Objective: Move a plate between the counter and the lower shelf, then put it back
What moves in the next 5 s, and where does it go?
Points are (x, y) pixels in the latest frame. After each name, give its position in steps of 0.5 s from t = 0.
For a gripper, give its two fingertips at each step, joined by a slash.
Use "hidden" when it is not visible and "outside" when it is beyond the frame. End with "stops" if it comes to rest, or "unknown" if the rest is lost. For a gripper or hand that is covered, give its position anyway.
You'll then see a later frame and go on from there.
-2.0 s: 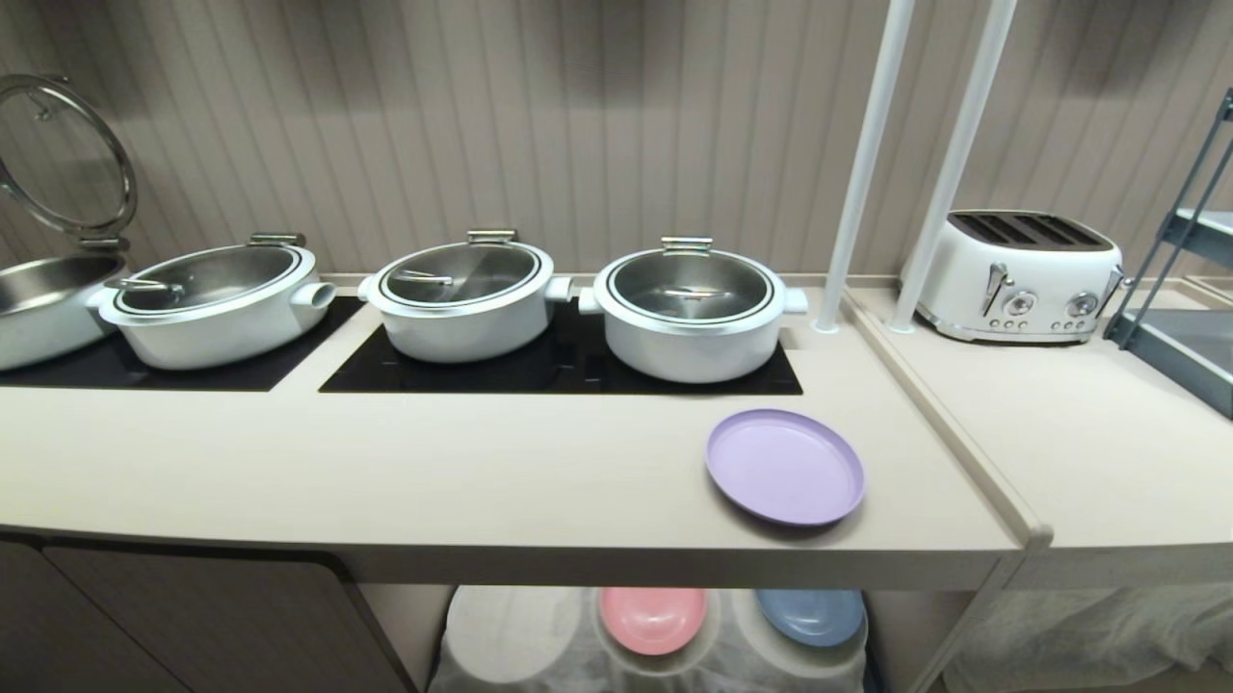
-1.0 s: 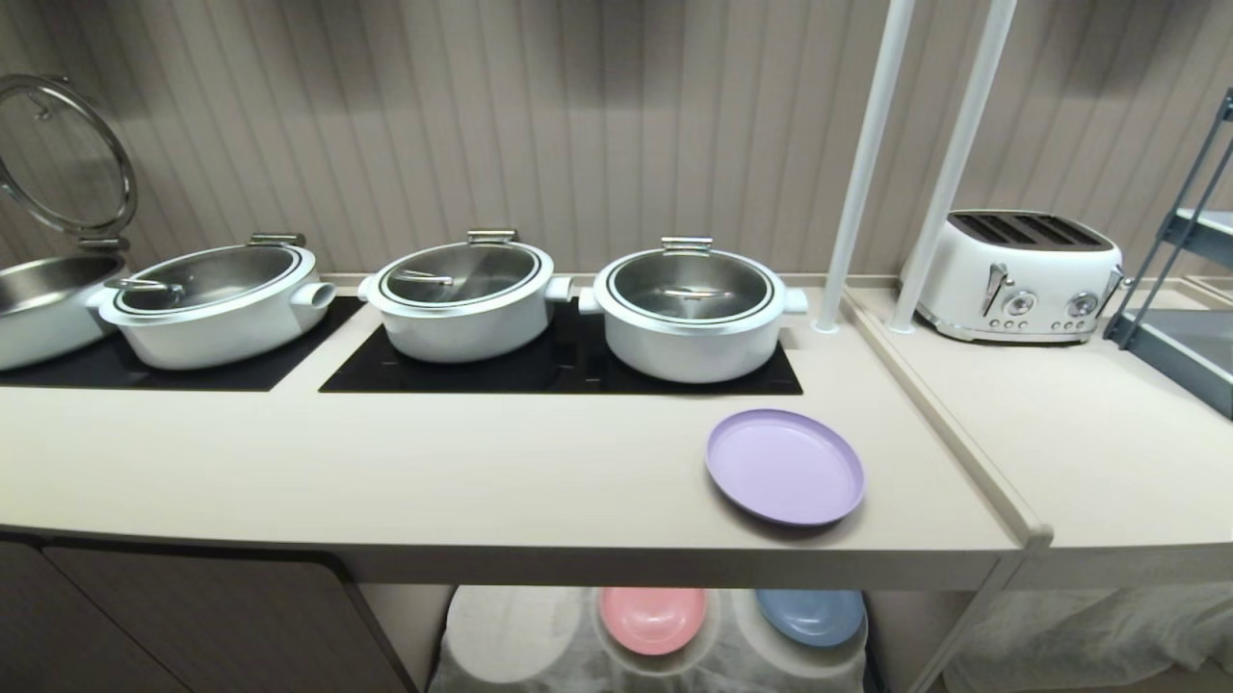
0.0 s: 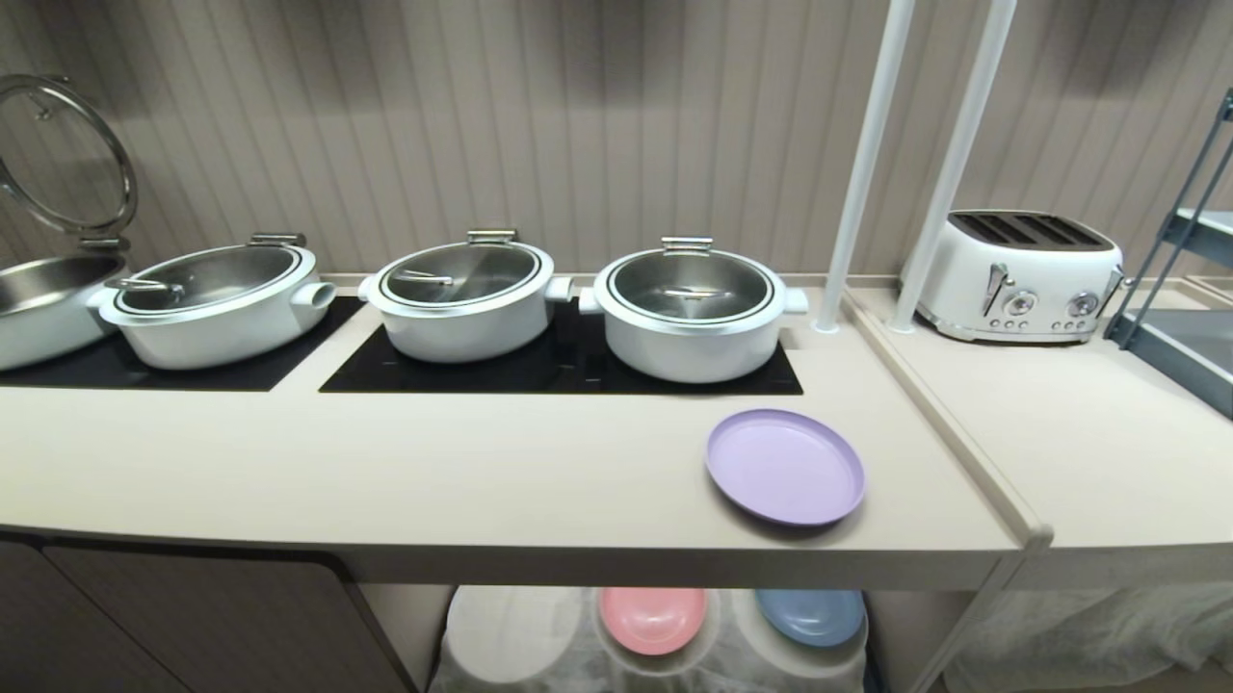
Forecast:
robot's right gripper: outside outside outside (1142, 368)/(1145, 366) (994, 387)/(997, 388) (939, 426)/(942, 426) (891, 430)/(893, 430) (865, 439)/(867, 439) (856, 450)/(858, 450) (837, 451)/(872, 447) (822, 442)/(873, 438)

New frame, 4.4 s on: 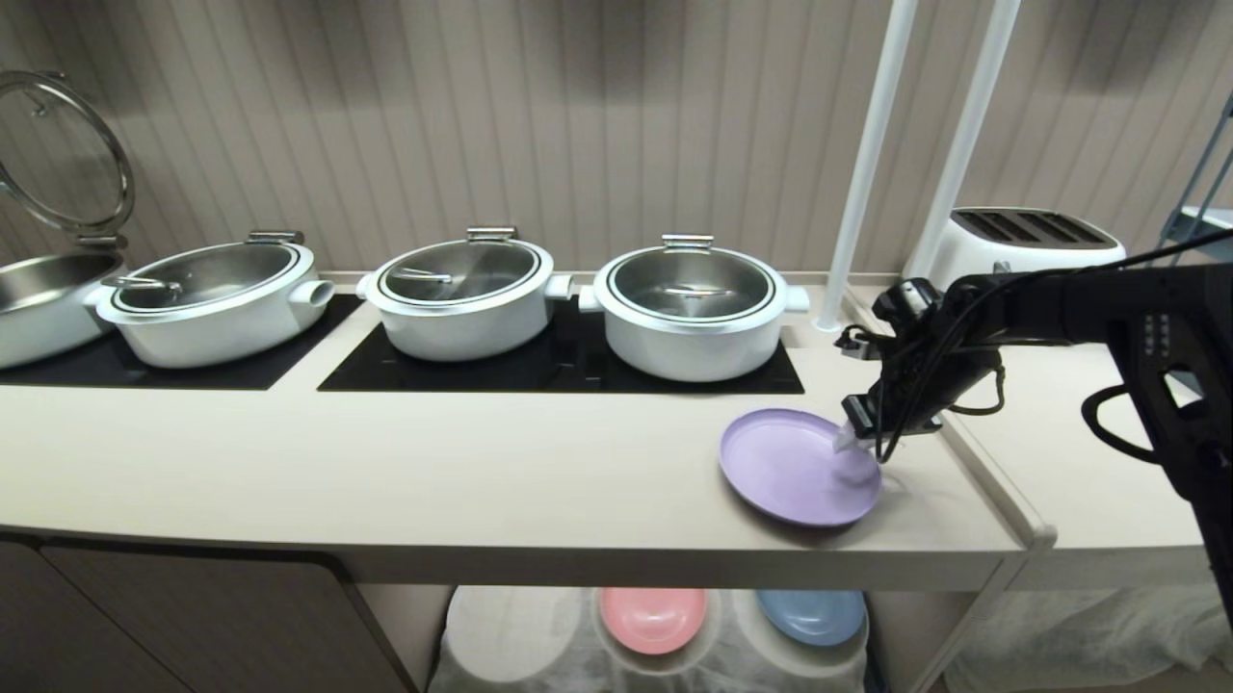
purple plate: (801, 468) (807, 468) (807, 468) (807, 468) (806, 468) (803, 469) (800, 470) (795, 473) (799, 481) (824, 499) (857, 521)
robot's right gripper: (840, 451)/(869, 448) (823, 444)/(872, 440) (825, 439)/(881, 434) (830, 454)/(891, 446) (828, 468)/(891, 458) (826, 469)/(888, 459) (848, 459)/(868, 456) (858, 452)/(860, 452) (868, 460)/(871, 460) (894, 483)/(897, 483) (942, 510)/(946, 510)

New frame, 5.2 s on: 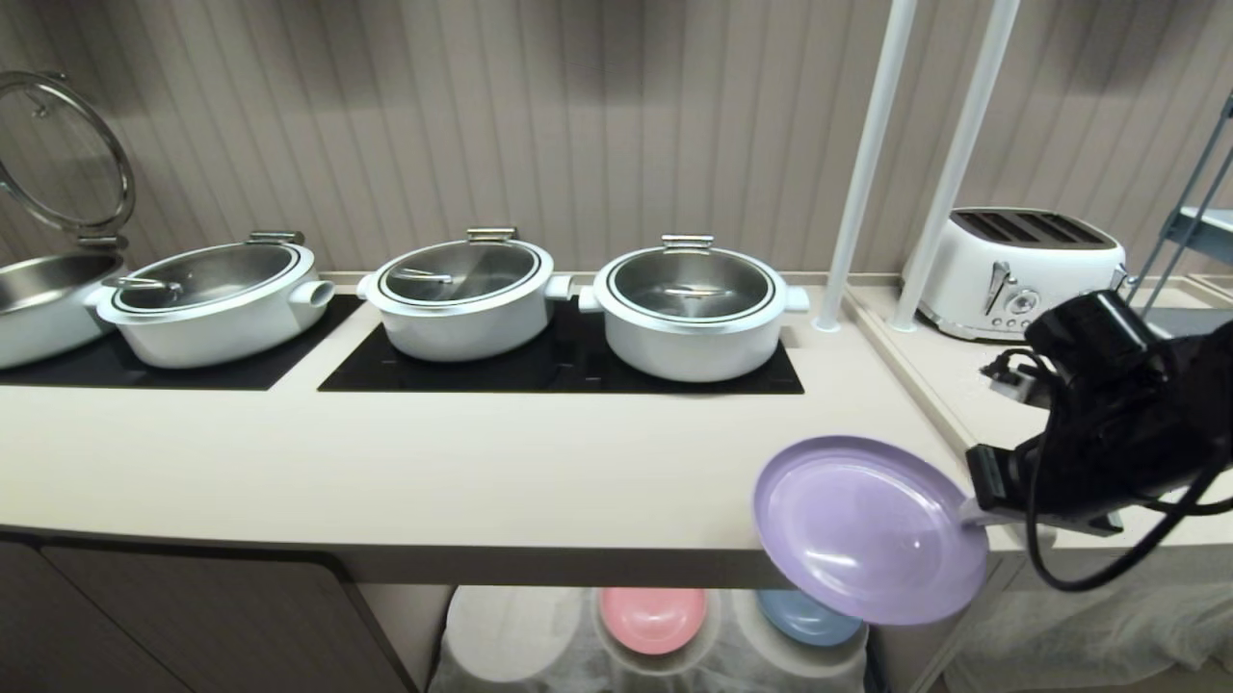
purple plate: (871, 529) (914, 597) (957, 664) (994, 691) (1004, 691) stops
robot's right gripper: (968, 523)/(972, 524) (1058, 632)/(1063, 633) outside outside outside outside outside outside outside stops

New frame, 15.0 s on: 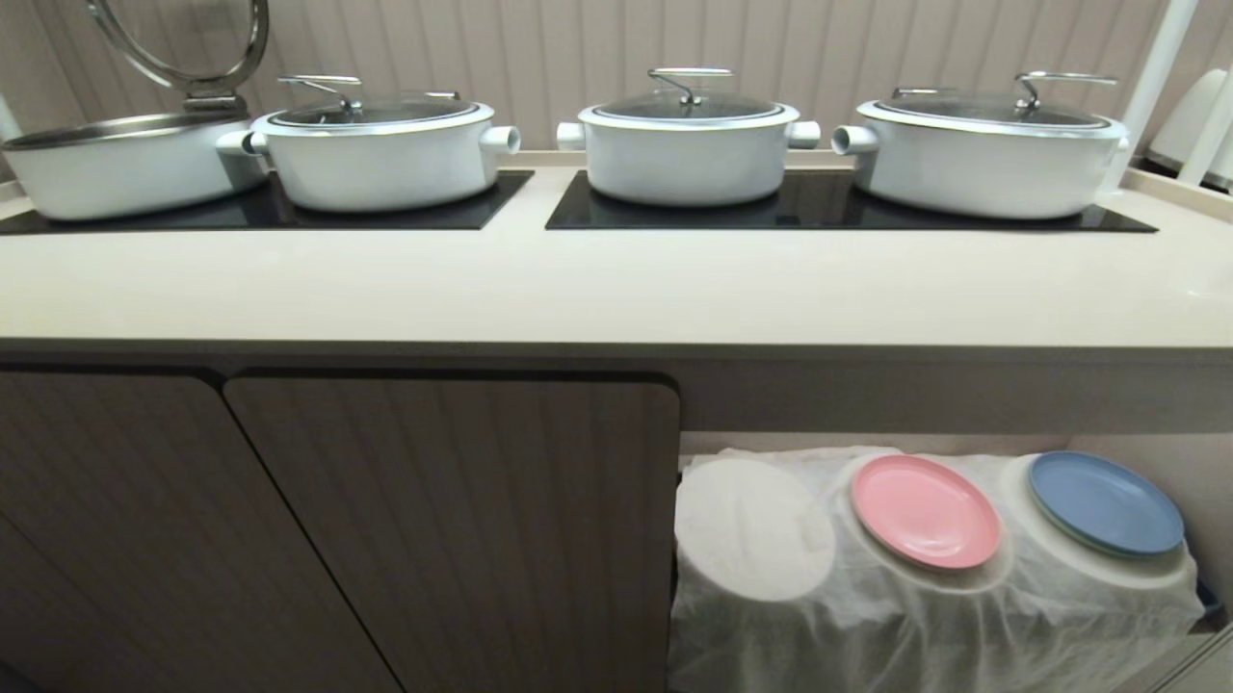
purple plate: hidden hidden hidden hidden (965, 691) (925, 637) (879, 579) (842, 535) (813, 483) (780, 451) (767, 450)
robot's right gripper: outside outside outside outside outside (1057, 679)/(1062, 680) (979, 588)/(983, 589) (933, 556)/(936, 558) (891, 499)/(894, 500) (850, 472)/(853, 474) (834, 474)/(837, 475)

